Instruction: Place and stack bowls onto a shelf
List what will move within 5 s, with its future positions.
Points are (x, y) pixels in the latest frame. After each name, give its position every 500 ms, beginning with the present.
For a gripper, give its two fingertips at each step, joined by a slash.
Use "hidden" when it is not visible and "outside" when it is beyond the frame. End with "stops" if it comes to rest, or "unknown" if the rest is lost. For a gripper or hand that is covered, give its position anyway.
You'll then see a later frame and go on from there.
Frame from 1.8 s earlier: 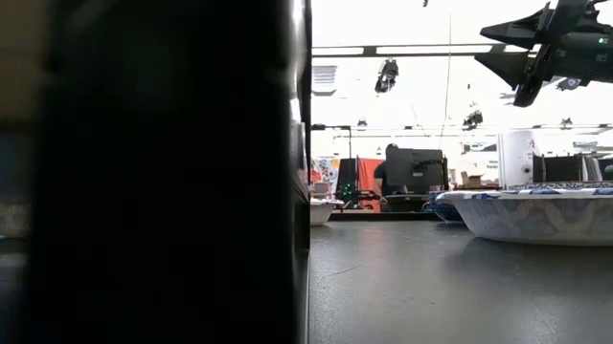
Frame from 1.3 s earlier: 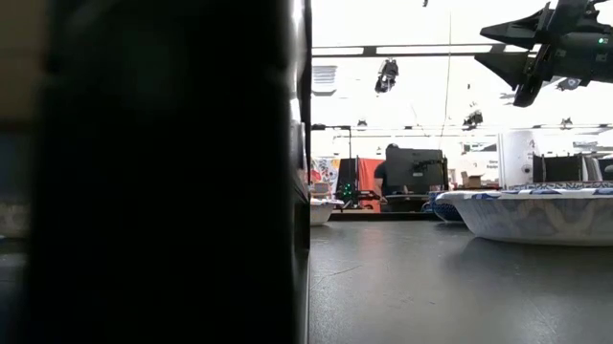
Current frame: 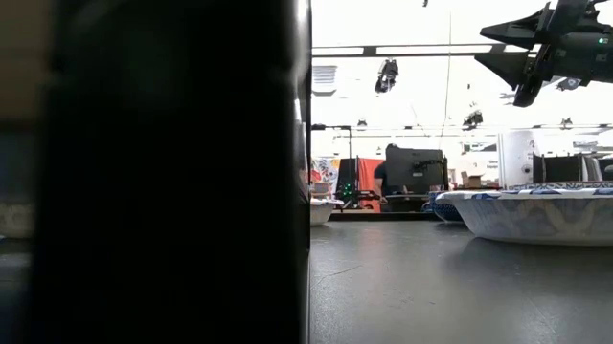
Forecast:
right gripper: (480, 32)/(474, 56) (479, 34)/(474, 57) (479, 36)/(475, 58) (478, 37)/(475, 59) (478, 38)/(476, 60) (483, 25)/(476, 52) (483, 27)/(475, 55) (476, 76)/(482, 94) (466, 123)/(482, 132) (463, 151)/(481, 156) (453, 165)/(472, 167)

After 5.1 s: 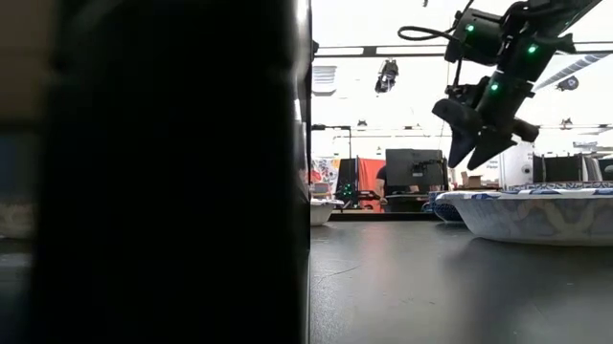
blue patterned bowl: (458, 206) (458, 206) (458, 206) (461, 206) (464, 206) (452, 186) (429, 143) (414, 107) (402, 83) (385, 50) (384, 47)
right gripper: (451, 167)/(469, 169) (450, 187)/(468, 184) (450, 199)/(466, 195) (454, 208)/(464, 202) (458, 206)/(464, 202) (442, 177)/(447, 176) (424, 126)/(428, 127) (424, 84)/(426, 87) (441, 52)/(437, 57) (444, 26)/(438, 32) (444, 27)/(438, 33)

